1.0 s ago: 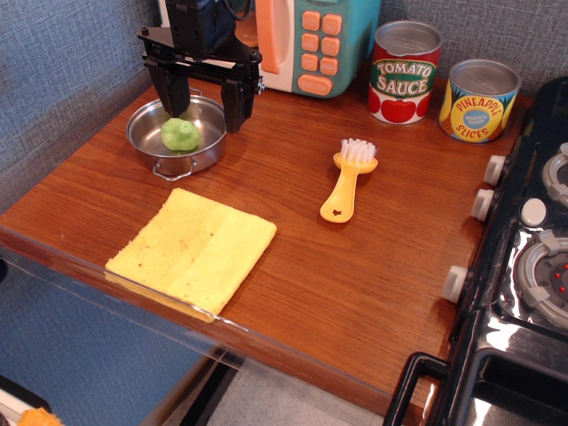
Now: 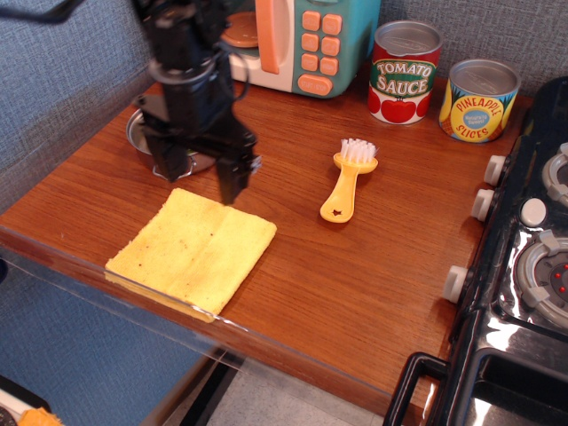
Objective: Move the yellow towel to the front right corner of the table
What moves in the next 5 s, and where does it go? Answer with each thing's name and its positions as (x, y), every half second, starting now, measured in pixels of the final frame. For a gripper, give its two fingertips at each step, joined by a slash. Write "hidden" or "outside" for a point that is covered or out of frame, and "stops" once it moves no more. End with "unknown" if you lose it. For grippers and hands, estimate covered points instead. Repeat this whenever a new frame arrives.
yellow towel: (193, 251) (193, 251) (193, 251) (211, 255) (241, 261) (326, 285) (365, 303) (359, 308) stops
black robot gripper: (174, 180)/(228, 203) (153, 225)/(205, 250) (147, 251)/(196, 277) (166, 251)/(215, 280) (198, 250)/(248, 284) (280, 275)/(335, 310) (319, 297)/(380, 331) (305, 261)/(374, 298) (295, 194)/(373, 224) (287, 195)/(362, 226) (287, 195)/(362, 226)

